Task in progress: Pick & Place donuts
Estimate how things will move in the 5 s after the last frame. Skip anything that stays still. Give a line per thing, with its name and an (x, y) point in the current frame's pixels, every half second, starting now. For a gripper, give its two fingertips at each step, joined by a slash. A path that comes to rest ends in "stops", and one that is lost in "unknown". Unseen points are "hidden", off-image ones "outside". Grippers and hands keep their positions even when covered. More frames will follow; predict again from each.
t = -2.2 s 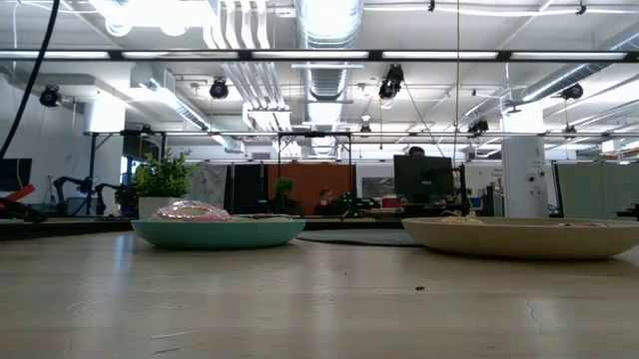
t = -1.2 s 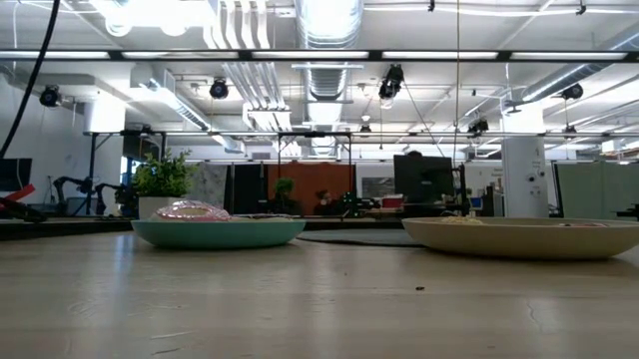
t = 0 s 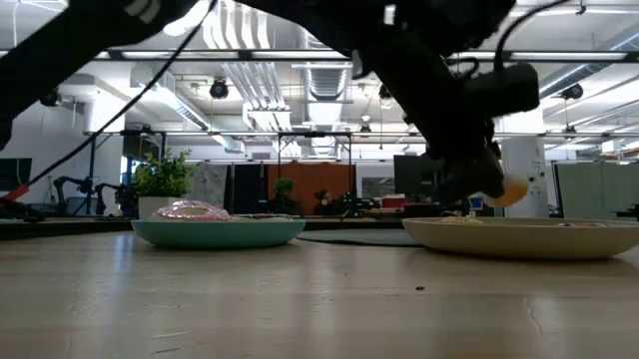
white-frosted donut: (504, 188) (511, 213) (514, 220) (517, 227) (520, 233) stops
robot's left gripper: (496, 186)/(496, 188) (499, 211)/(499, 213) (495, 205)/(500, 218) (446, 76)/(442, 52) outside outside (254, 2)/outside outside (151, 3)/outside (147, 93)/(131, 65) (113, 79)/(88, 45)
robot's right gripper: outside outside outside outside outside outside outside outside outside/(501, 13) (501, 53)/(496, 61) (500, 78)/(495, 82)

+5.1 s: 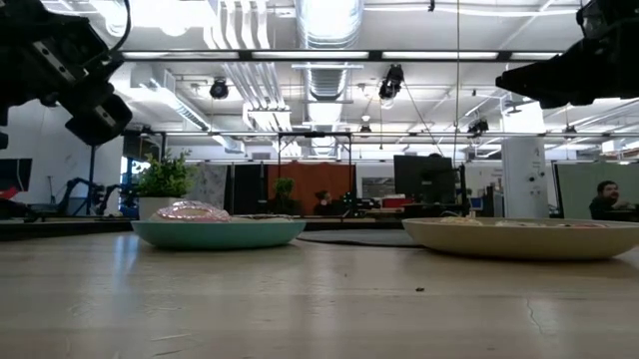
robot's left gripper: (113, 79)/(88, 45) (112, 74)/(86, 40) (112, 70)/(86, 36) (113, 67)/(86, 32) (113, 66)/(86, 32) (113, 66)/(86, 31) (113, 65)/(86, 31) (113, 65)/(86, 31) (112, 64)/(85, 30) (112, 69)/(84, 35) (116, 64)/(79, 49)
robot's right gripper: (500, 79)/(495, 82) (490, 78)/(490, 81) (495, 68)/(499, 72) (495, 67)/(498, 71) (495, 52)/(494, 60) (511, 67)/(500, 75) (511, 82)/(500, 91) stops

